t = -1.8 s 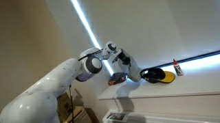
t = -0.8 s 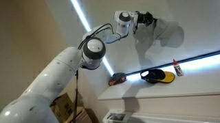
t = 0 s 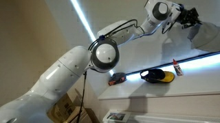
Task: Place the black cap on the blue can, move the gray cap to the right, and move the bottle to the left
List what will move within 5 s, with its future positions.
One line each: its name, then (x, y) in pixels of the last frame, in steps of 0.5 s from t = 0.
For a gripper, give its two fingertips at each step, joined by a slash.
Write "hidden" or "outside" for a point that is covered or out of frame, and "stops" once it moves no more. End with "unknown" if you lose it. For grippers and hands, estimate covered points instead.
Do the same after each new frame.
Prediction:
gray cap: (208, 37) (204, 63) (203, 68) stops
black two-finger gripper: (200, 25)/(201, 23) (198, 45)/(201, 42) (191, 48)/(196, 42) (183, 46)/(190, 39) (175, 43)/(184, 34) (162, 30)/(171, 20) (158, 40)/(169, 33) (160, 47)/(170, 41) (162, 53)/(172, 47) (164, 60)/(175, 54) (164, 61)/(176, 55)

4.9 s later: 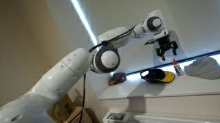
black two-finger gripper: (164, 60)/(175, 55) (167, 61)/(179, 55) (167, 60)/(178, 54) (165, 62)/(177, 57) (166, 62)/(178, 56) (167, 62)/(178, 55) (167, 63)/(179, 57) (166, 62)/(178, 57) (166, 64)/(177, 59) (168, 69)/(179, 63) (169, 67)/(181, 61)

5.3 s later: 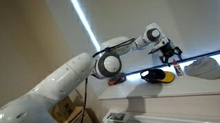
black two-finger gripper: (170, 66)/(181, 60) (170, 67)/(182, 61) (170, 68)/(182, 61) (170, 68)/(182, 61) (168, 68)/(180, 61) (170, 67)/(183, 61) (173, 67)/(186, 62) (170, 69)/(183, 63) (170, 69)/(182, 63) (172, 69)/(181, 65) (175, 66)/(180, 63)

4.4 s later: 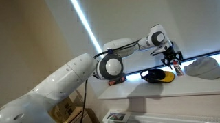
white glue bottle with red nozzle: (178, 68) (178, 68) (177, 57) (158, 51) (140, 55) (128, 60) (121, 66) (119, 73) (116, 80) (118, 76) (121, 76)
black two-finger gripper: (172, 69)/(181, 65) (174, 68)/(180, 65) (174, 57)/(179, 54) (157, 51)/(160, 49) (138, 55)/(141, 52) (126, 59)/(128, 57) (120, 64)/(122, 62) (117, 72)/(120, 70) (114, 79)/(117, 77) (116, 75)/(119, 73) (119, 75)/(122, 73)

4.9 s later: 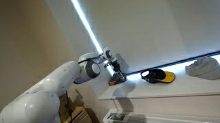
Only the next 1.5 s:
white glue bottle with red nozzle: (121, 76) (122, 78) (123, 79) (124, 80)
black two-finger gripper: (119, 75)/(122, 73) (120, 77)/(123, 75) (121, 78)/(125, 76) (122, 79)/(126, 77)

